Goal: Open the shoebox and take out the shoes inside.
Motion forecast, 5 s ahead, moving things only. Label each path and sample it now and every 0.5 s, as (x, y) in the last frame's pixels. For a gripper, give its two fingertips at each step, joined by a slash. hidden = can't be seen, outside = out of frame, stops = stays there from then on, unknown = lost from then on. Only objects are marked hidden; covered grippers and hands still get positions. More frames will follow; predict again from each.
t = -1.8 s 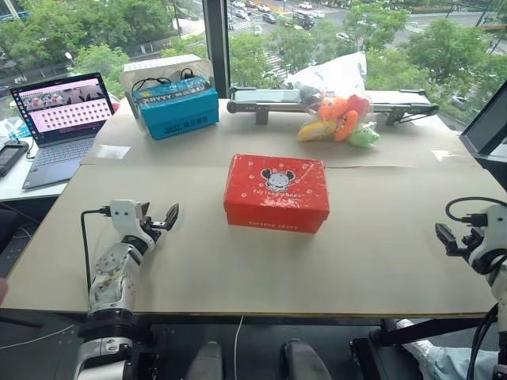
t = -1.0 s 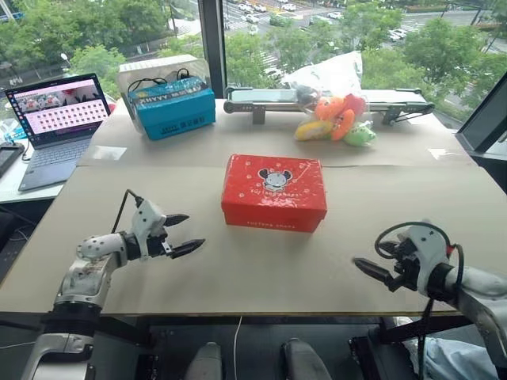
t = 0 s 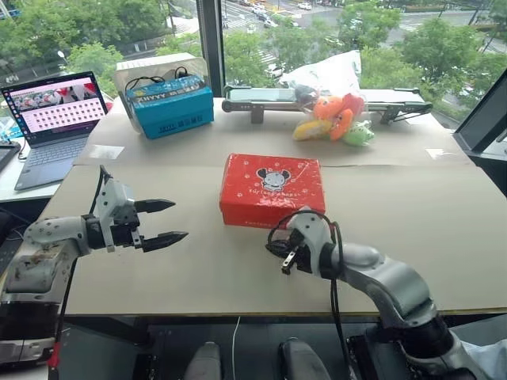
red shoebox: (272, 192) (269, 187) (268, 183) (267, 170) (266, 172) (265, 179) (264, 180) (264, 180) (267, 178) (273, 174) (275, 175)
brown sneaker: hidden hidden (269, 189) (269, 189) (269, 189) (267, 190) (265, 190) (266, 190) (269, 187) (289, 171) (356, 139)
left gripper: (176, 203)/(189, 233) (178, 204)/(191, 233) (182, 205)/(195, 234) (186, 207)/(198, 236) (187, 209)/(200, 238) (193, 210)/(206, 239) (197, 214)/(210, 242) (197, 217)/(210, 245) (198, 217)/(211, 245) (198, 214)/(212, 242) (199, 213)/(212, 240)
right gripper: (273, 241)/(265, 247) (270, 211)/(264, 218) (268, 177)/(262, 183) (277, 132)/(272, 138) (285, 119)/(280, 125) (271, 146)/(263, 161) (259, 168)/(250, 187) (258, 176)/(252, 192) (260, 176)/(257, 189) (282, 162)/(278, 173) (343, 134)/(339, 145)

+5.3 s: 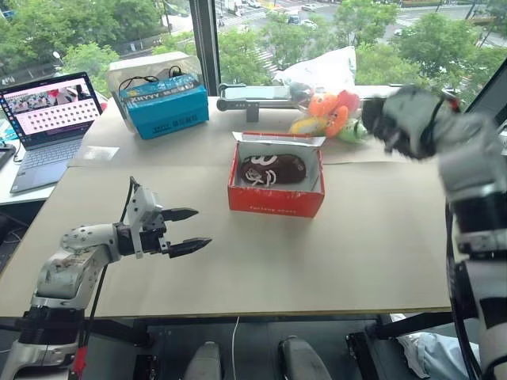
red shoebox: (276, 175) (270, 174) (265, 174) (270, 174) (270, 174) (270, 174) (265, 174) (251, 174) (250, 174) stops
brown sneaker: (396, 120) (417, 179) (395, 187) (401, 185) (401, 185) (401, 185) (399, 185) (393, 183) stops
brown sneaker: (273, 170) (267, 169) (262, 169) (267, 169) (267, 169) (267, 169) (263, 170) (248, 171) stops
right gripper: (380, 117)/(375, 128) (414, 174)/(402, 179) (371, 168)/(352, 187) (302, 127)/(286, 149) (276, 159)/(269, 176) (279, 159)/(274, 175) (271, 163)/(267, 179) (261, 163)/(256, 180) (261, 160)/(257, 175) (256, 160)/(253, 175) (256, 159)/(256, 172)

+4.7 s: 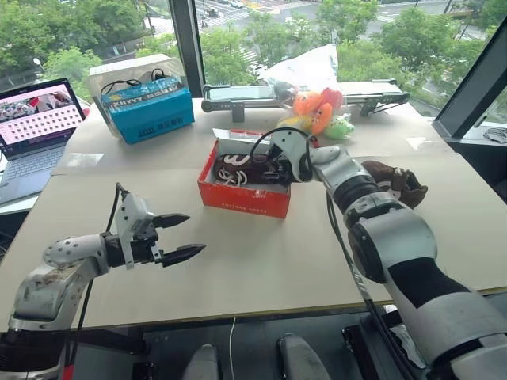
red shoebox: (246, 174) (246, 174) (239, 173) (241, 174) (244, 175) (248, 177) (245, 174) (241, 172) (237, 177) (237, 182) (243, 185)
brown sneaker: (393, 183) (393, 183) (393, 183) (395, 184) (395, 185) (394, 187) (394, 186) (394, 185) (394, 184) (395, 184) (404, 185)
brown sneaker: (245, 169) (245, 169) (242, 168) (243, 168) (245, 170) (247, 173) (244, 167) (241, 159) (237, 165) (236, 162) (239, 131)
left gripper: (191, 218)/(206, 245) (189, 215)/(204, 243) (188, 214)/(204, 242) (189, 213)/(204, 241) (183, 217)/(200, 245) (178, 220)/(196, 249) (185, 218)/(202, 246) (193, 216)/(209, 244) (199, 214)/(214, 241) (198, 213)/(214, 241) (203, 212)/(216, 241)
right gripper: (255, 160)/(252, 175) (257, 159)/(259, 170) (246, 159)/(248, 173) (246, 157)/(250, 169) (250, 162)/(252, 173) (253, 167)/(253, 177) (253, 160)/(253, 170) (253, 152)/(253, 161) (249, 156)/(249, 165) (249, 153)/(249, 162) (264, 129)/(262, 139)

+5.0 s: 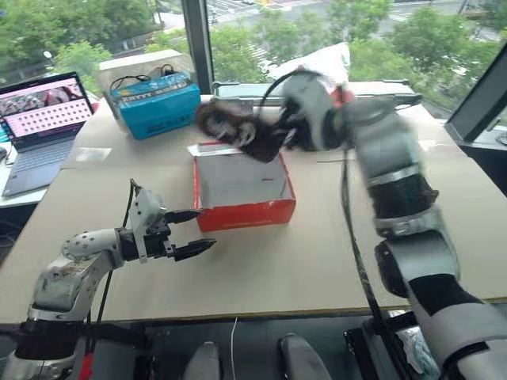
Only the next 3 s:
brown sneaker: (239, 131) (328, 173) (381, 198) stops
left gripper: (203, 212)/(216, 241) (205, 214)/(220, 243) (207, 216)/(224, 245) (206, 219)/(222, 247) (187, 222)/(207, 246) (145, 217)/(170, 224) (132, 212)/(159, 211)
right gripper: (264, 129)/(262, 139) (346, 174)/(343, 185) (394, 200)/(389, 212) (397, 190)/(384, 205) (380, 187)/(358, 203) (374, 207)/(348, 222) (388, 216)/(363, 230)

